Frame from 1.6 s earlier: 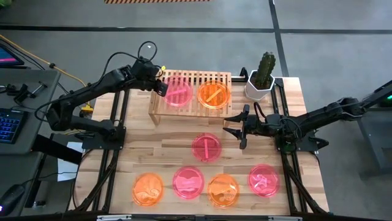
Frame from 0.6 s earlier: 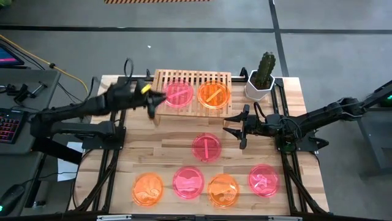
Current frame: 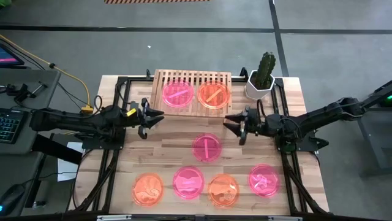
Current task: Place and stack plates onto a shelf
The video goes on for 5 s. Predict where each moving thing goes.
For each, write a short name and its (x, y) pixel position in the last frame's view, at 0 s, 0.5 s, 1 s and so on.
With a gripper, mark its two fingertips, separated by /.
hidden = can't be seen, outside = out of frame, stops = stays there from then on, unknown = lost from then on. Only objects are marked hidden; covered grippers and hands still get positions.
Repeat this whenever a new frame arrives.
pink plastic plate: (206, 148) (206, 148) (206, 148) (205, 148) (203, 155) (194, 152) (181, 139) (180, 107) (180, 88) stops
robot's right gripper: (223, 123)/(225, 117) (232, 142)/(236, 140) (220, 145)/(224, 144) (215, 147)/(219, 146) (215, 148)/(215, 148) (207, 146)/(207, 146) (190, 124)/(190, 124) (197, 79)/(197, 79) (189, 77)/(189, 77) (189, 77)/(189, 77) (185, 79)/(189, 77)

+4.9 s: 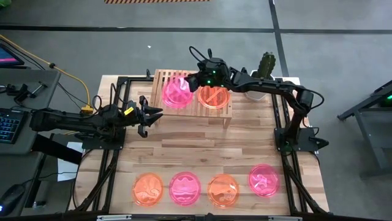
robot's left gripper: (163, 110)/(163, 114) (163, 110)/(163, 114) (163, 110)/(163, 114) (163, 110)/(163, 114) (163, 110)/(163, 114) (163, 110)/(163, 114) (163, 109)/(163, 113) (163, 109)/(163, 113) (164, 110)/(164, 114) (164, 111)/(164, 114) (170, 145)/(169, 148)
robot's right gripper: (185, 78)/(188, 77) (186, 77)/(191, 74) (197, 88)/(200, 85) (197, 88)/(197, 87) (195, 89)/(195, 89) (195, 89)/(195, 89) (196, 90)/(196, 90) (197, 90)/(197, 90) (210, 96)/(210, 96) (216, 121)/(216, 121) (217, 119)/(217, 119)

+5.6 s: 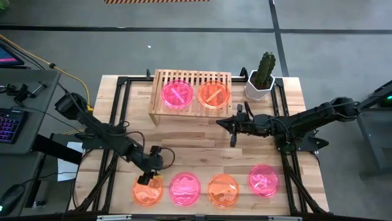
orange plastic plate: (148, 189) (148, 189) (148, 190) (151, 188) (168, 161) (194, 95) (212, 84) (215, 88) (214, 91) stops
robot's left gripper: (162, 168)/(160, 175) (158, 172)/(155, 180) (157, 176)/(155, 178) (156, 177)/(156, 177) (167, 147)/(167, 147) (183, 73)/(183, 73) (205, 71)/(205, 71) (204, 75)/(204, 75) (202, 77)/(204, 79) (194, 81)/(197, 86) (185, 117)/(184, 123)

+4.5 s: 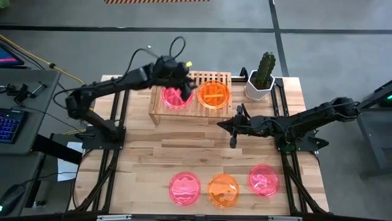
pink plastic plate: (184, 188) (184, 188) (184, 188) (184, 188) (184, 188) (185, 189) (187, 190) (192, 192) (187, 169) (182, 123) (178, 87)
robot's left gripper: (194, 81)/(197, 86) (185, 117)/(184, 123) (181, 118)/(181, 125) (173, 117)/(172, 124) (173, 119)/(172, 126) (173, 119)/(172, 126) (173, 119)/(172, 126) (161, 123)/(157, 130) (156, 122)/(152, 129) (156, 121)/(152, 129) (158, 120)/(154, 127)
robot's right gripper: (217, 124)/(217, 124) (217, 124)/(217, 124) (214, 131)/(214, 131) (200, 165)/(201, 160) (195, 182)/(197, 176) (195, 182)/(197, 177) (196, 176)/(196, 176) (196, 176)/(196, 176) (191, 153)/(191, 153) (188, 90)/(188, 90) (191, 79)/(191, 79)

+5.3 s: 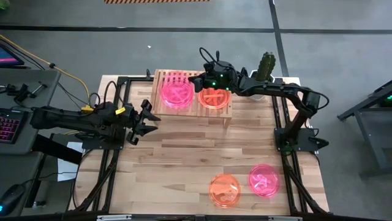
orange plastic plate: (225, 190) (225, 190) (225, 190) (225, 190) (225, 190) (224, 190) (222, 189) (219, 188) (217, 176) (215, 121) (213, 89)
robot's right gripper: (189, 79)/(189, 79) (189, 79)/(189, 79) (188, 81)/(191, 79) (204, 95)/(207, 90) (229, 152)/(230, 146) (233, 170)/(235, 166) (228, 183)/(231, 178) (231, 181)/(231, 181) (219, 164)/(219, 164) (213, 99)/(213, 99) (225, 76)/(225, 76)

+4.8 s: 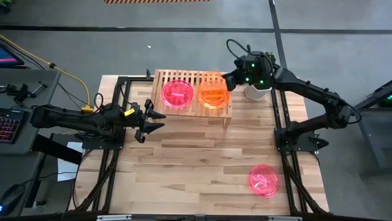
pink plastic plate: (263, 180) (263, 180) (263, 180) (263, 180) (263, 180) (263, 180) (263, 181) (261, 182) (243, 182) (212, 160) (190, 103)
robot's right gripper: (223, 78)/(223, 78) (228, 81)/(228, 81) (221, 85)/(224, 84) (230, 89)/(235, 85) (240, 136)/(243, 129) (262, 167)/(266, 161) (260, 169)/(263, 163) (263, 168)/(264, 167) (250, 170)/(250, 170) (220, 150)/(220, 150) (203, 88)/(203, 88)

